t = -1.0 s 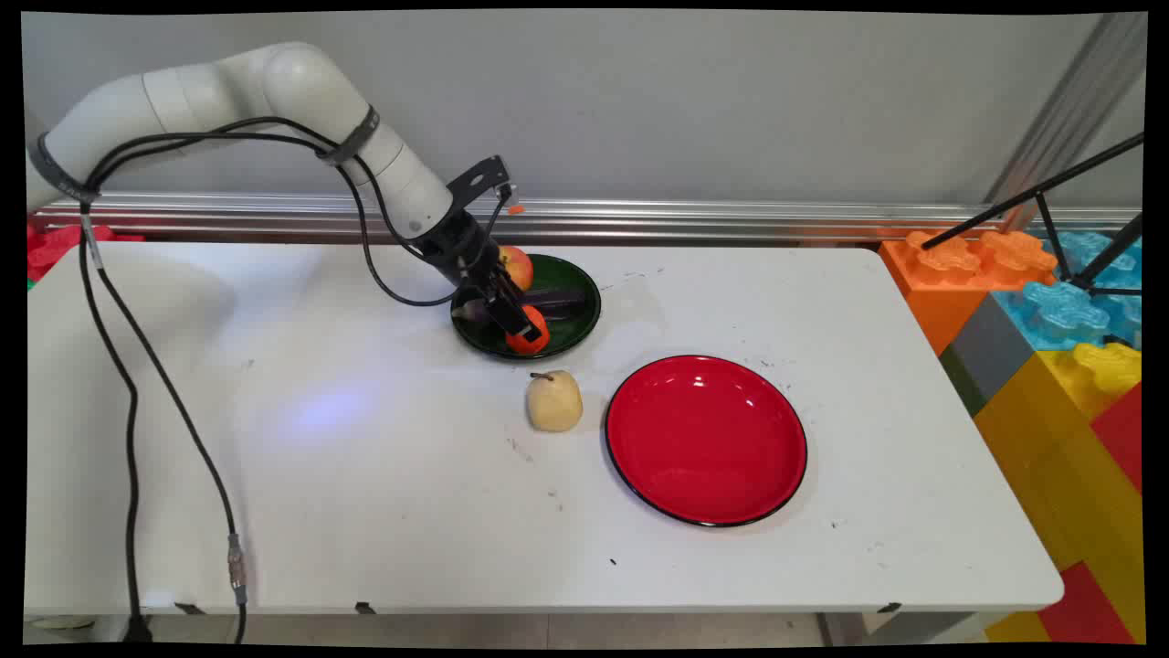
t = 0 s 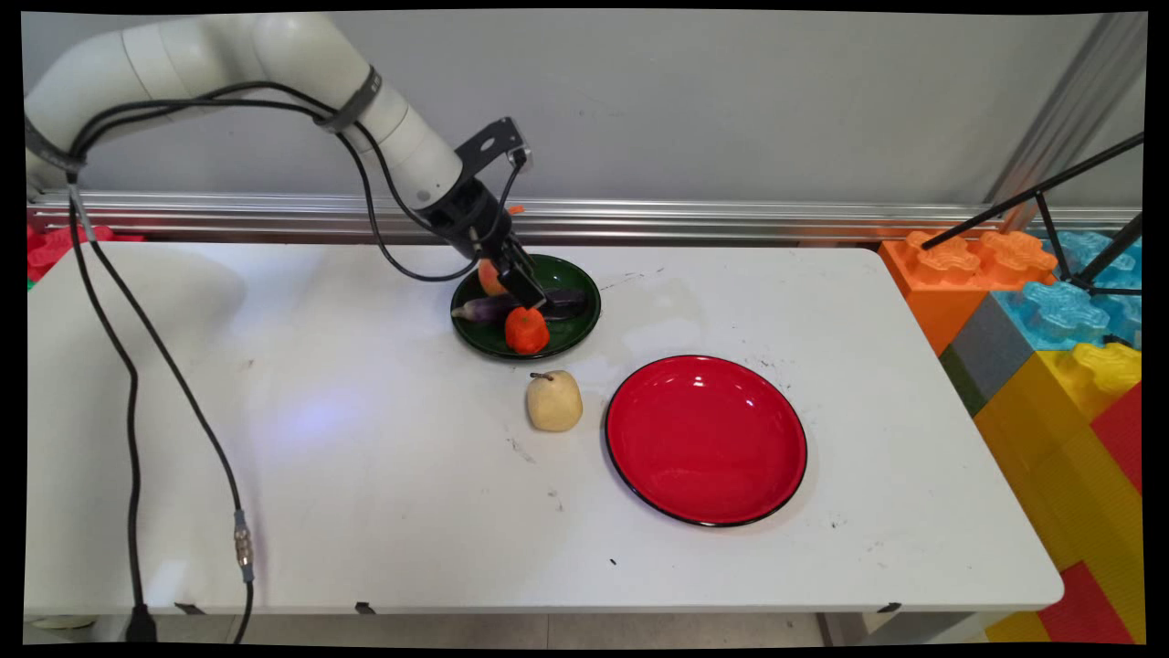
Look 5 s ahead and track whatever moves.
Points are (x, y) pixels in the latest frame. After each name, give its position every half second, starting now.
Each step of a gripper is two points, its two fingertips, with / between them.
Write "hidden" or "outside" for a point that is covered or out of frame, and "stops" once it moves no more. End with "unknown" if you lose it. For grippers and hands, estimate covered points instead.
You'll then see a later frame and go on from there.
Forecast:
purple eggplant: (524, 305) (524, 305) (524, 305) (524, 305) (524, 305) (524, 305) (524, 305) (524, 305) (523, 298) (521, 284) (514, 255)
black robot gripper: (537, 305)/(543, 287) (548, 288)/(552, 272) (556, 274)/(558, 258) (556, 275)/(556, 256) (556, 286)/(555, 265) (557, 299)/(554, 276) (557, 310)/(553, 287) (557, 312)/(553, 291) (557, 305)/(553, 284) (555, 290)/(553, 270) (552, 258)/(550, 238)

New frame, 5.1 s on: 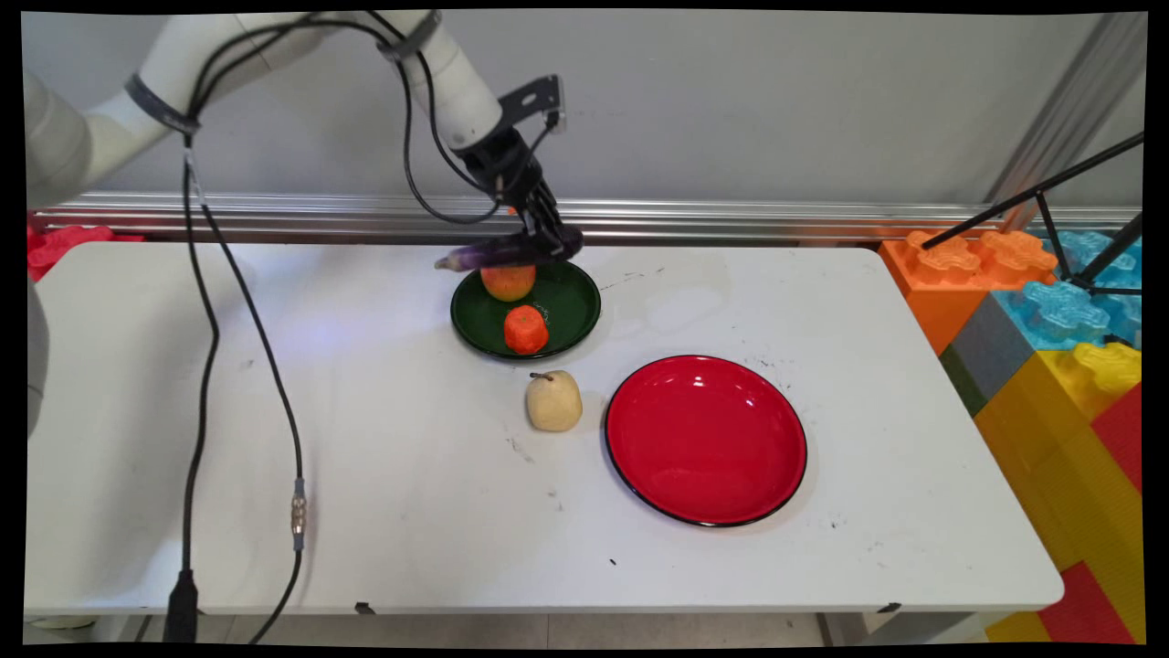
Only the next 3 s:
purple eggplant: (513, 250) (494, 243) (468, 287) (442, 360) (430, 421) (437, 469) (451, 495)
black robot gripper: (552, 254)/(550, 234) (535, 244)/(537, 224) (517, 285)/(521, 263) (496, 354)/(500, 329) (487, 415)/(490, 389) (492, 465)/(493, 436) (502, 493)/(502, 464)

